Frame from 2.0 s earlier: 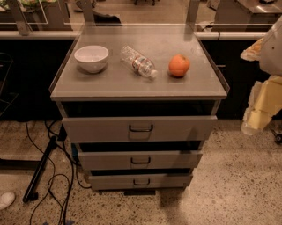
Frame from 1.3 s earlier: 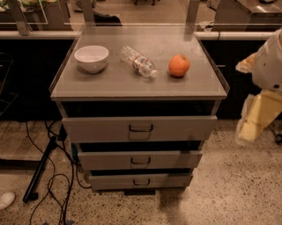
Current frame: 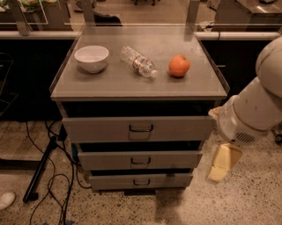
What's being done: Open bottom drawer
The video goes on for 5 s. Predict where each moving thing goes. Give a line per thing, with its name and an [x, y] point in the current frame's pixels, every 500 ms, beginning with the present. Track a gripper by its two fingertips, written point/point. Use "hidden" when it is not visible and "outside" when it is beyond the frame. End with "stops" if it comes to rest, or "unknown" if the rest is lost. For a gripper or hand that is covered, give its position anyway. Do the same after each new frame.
robot gripper with yellow fingers: [210, 113]/[212, 181] [193, 131]/[196, 191] [184, 143]/[186, 199] [180, 152]/[180, 207] [174, 161]/[172, 214] [169, 168]/[166, 217] [165, 174]/[160, 218] [161, 176]/[155, 221] [156, 178]/[149, 222] [155, 177]/[148, 218] [153, 178]/[147, 218]

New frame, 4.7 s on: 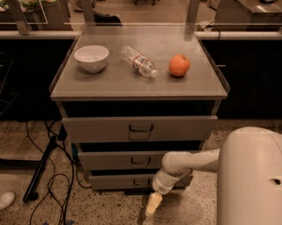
robot gripper with yellow fingers: [155, 177]/[148, 217] [153, 178]/[146, 218] [151, 179]/[145, 220] [150, 180]/[143, 221] [149, 181]/[141, 220] [147, 180]/[139, 218] [145, 177]/[138, 212] [144, 174]/[137, 208] [145, 173]/[137, 206] [147, 175]/[141, 209] [150, 182]/[146, 218]

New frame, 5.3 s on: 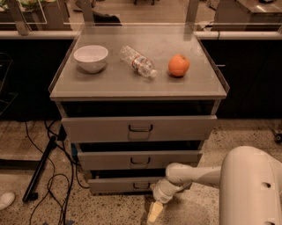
gray drawer with black handle: [141, 184] [141, 184] [141, 184] [141, 184] [141, 184] [141, 185] [141, 186] [141, 193] stops
robot gripper with yellow fingers: [152, 186]/[149, 223] [150, 181]/[146, 217] [149, 175]/[144, 210] [150, 174]/[145, 207] [152, 175]/[145, 207] [152, 176]/[146, 208] [156, 181]/[150, 213] [164, 193]/[160, 223] [162, 192]/[158, 223] [159, 186]/[153, 220] [158, 186]/[153, 220]

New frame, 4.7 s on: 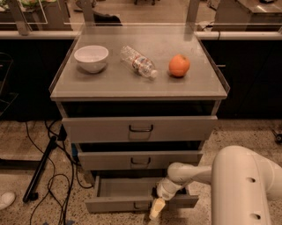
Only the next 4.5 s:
gray drawer with black handle: [141, 194] [141, 194] [141, 195] [141, 196] [141, 200] [141, 202] [141, 203] stops
robot gripper with yellow fingers: [157, 184]/[152, 219] [158, 188]/[153, 221] [159, 191]/[155, 223] [162, 196]/[158, 223] [169, 203]/[166, 223] [173, 208]/[171, 223] [174, 209]/[172, 223] [176, 211]/[173, 223] [178, 209]/[176, 223] [180, 207]/[179, 223]

